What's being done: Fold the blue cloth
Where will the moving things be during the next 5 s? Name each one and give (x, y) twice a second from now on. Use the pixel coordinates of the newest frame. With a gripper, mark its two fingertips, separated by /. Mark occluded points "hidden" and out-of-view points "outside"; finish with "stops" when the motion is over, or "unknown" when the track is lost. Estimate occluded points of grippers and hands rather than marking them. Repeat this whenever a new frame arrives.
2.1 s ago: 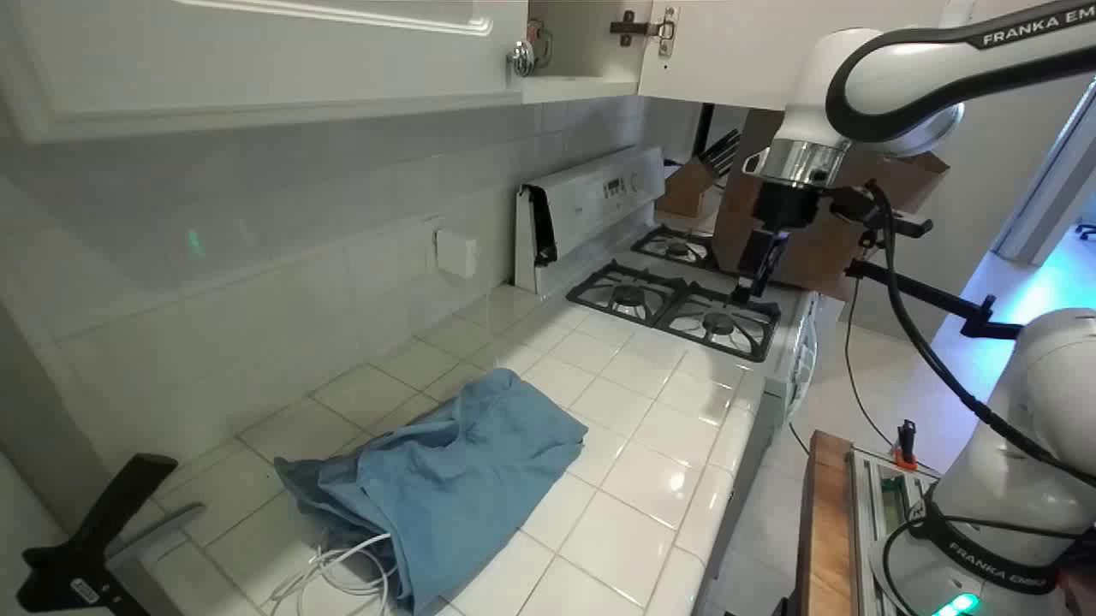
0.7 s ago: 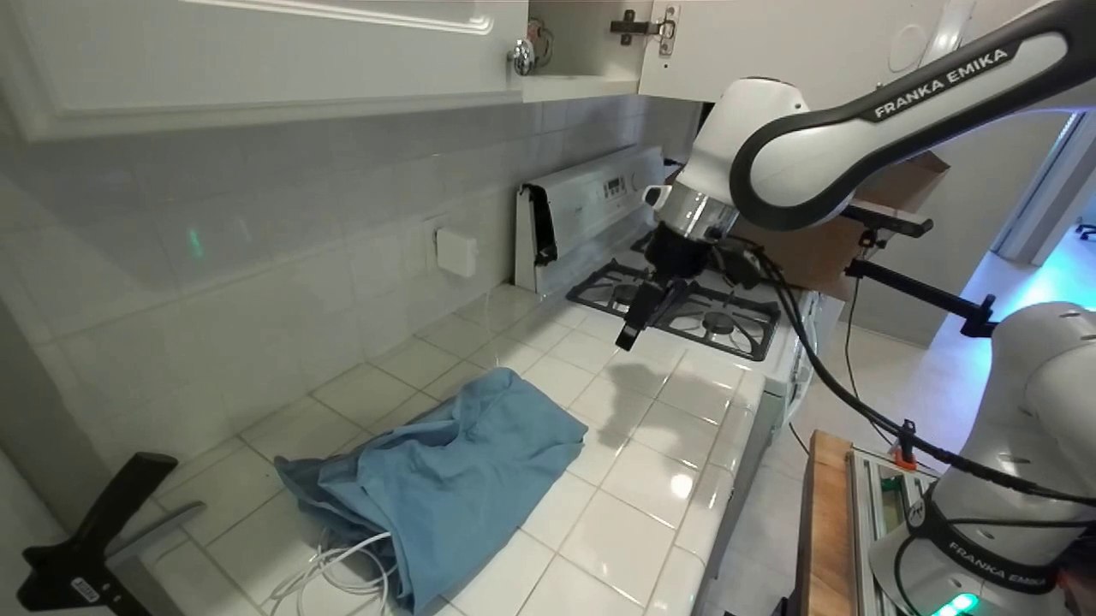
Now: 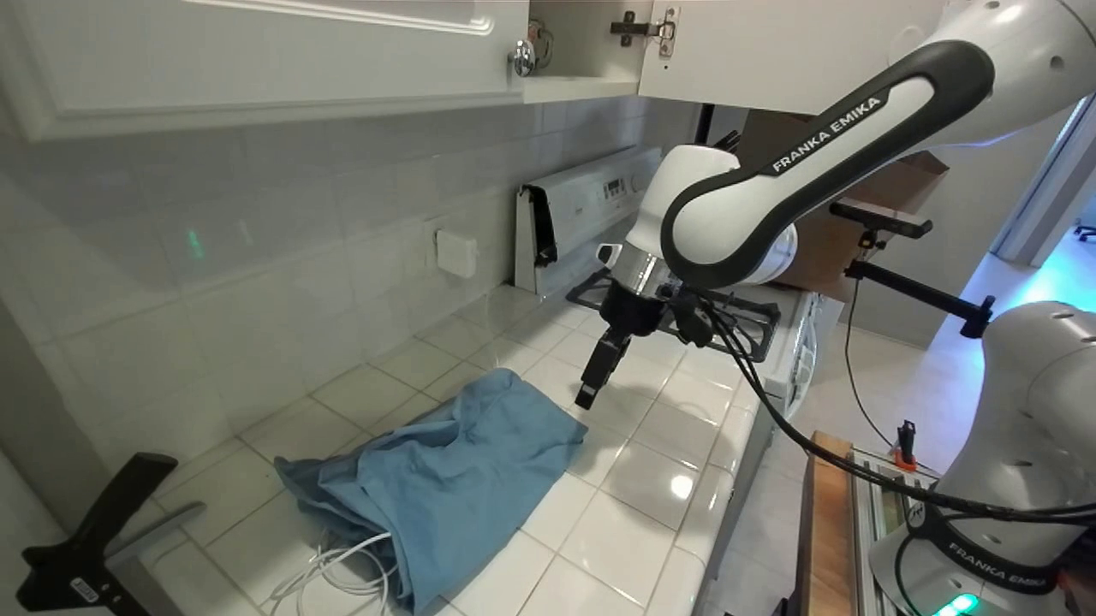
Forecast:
gripper: (599, 381)/(583, 403) (596, 384)/(579, 407) (579, 394)/(562, 417) (562, 422)/(552, 439) (554, 437)/(549, 447) (561, 417)/(550, 441) (563, 398)/(551, 421) (563, 403)/(553, 425) (565, 417)/(556, 439) (561, 421)/(553, 441) (551, 440)/(546, 453)

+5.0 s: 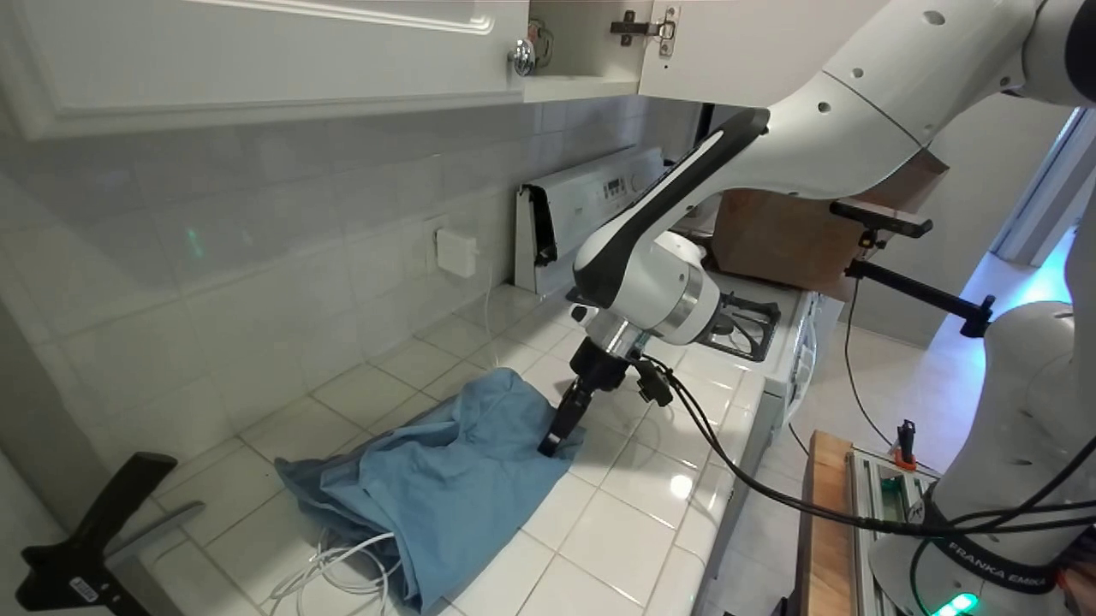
blue cloth: (445, 477) (448, 475) (465, 464) (520, 438) (574, 422) (588, 408) (603, 394) (601, 405) (600, 412) (595, 417) (590, 422)
gripper: (551, 440)/(546, 453) (540, 449)/(540, 451) (552, 420)/(551, 421) (599, 395)/(598, 397) (657, 382)/(655, 384) (678, 345)/(677, 347) (649, 326)/(648, 330) (629, 387)/(630, 391) (674, 437)/(676, 440) (655, 454)/(657, 457) (623, 449)/(624, 454)

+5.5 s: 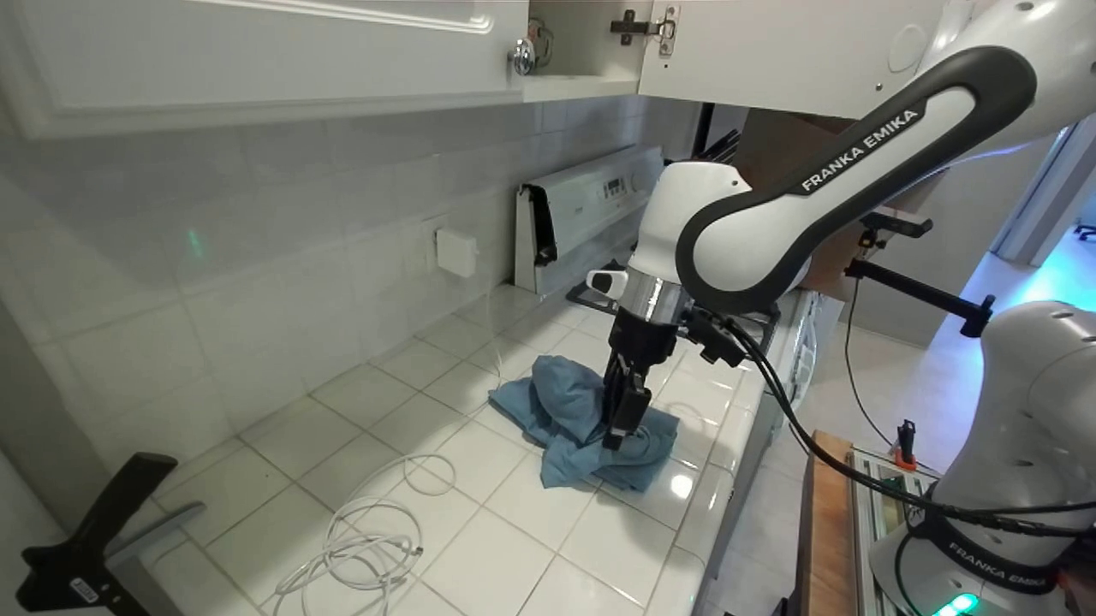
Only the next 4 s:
gripper: (606, 422)/(610, 445) (605, 342)/(609, 368) (607, 347)/(621, 369) (582, 375)/(587, 381) (556, 409)/(556, 410) (545, 428)/(545, 428) (534, 420)/(540, 429) (551, 378)/(564, 404) (599, 340)/(599, 369)

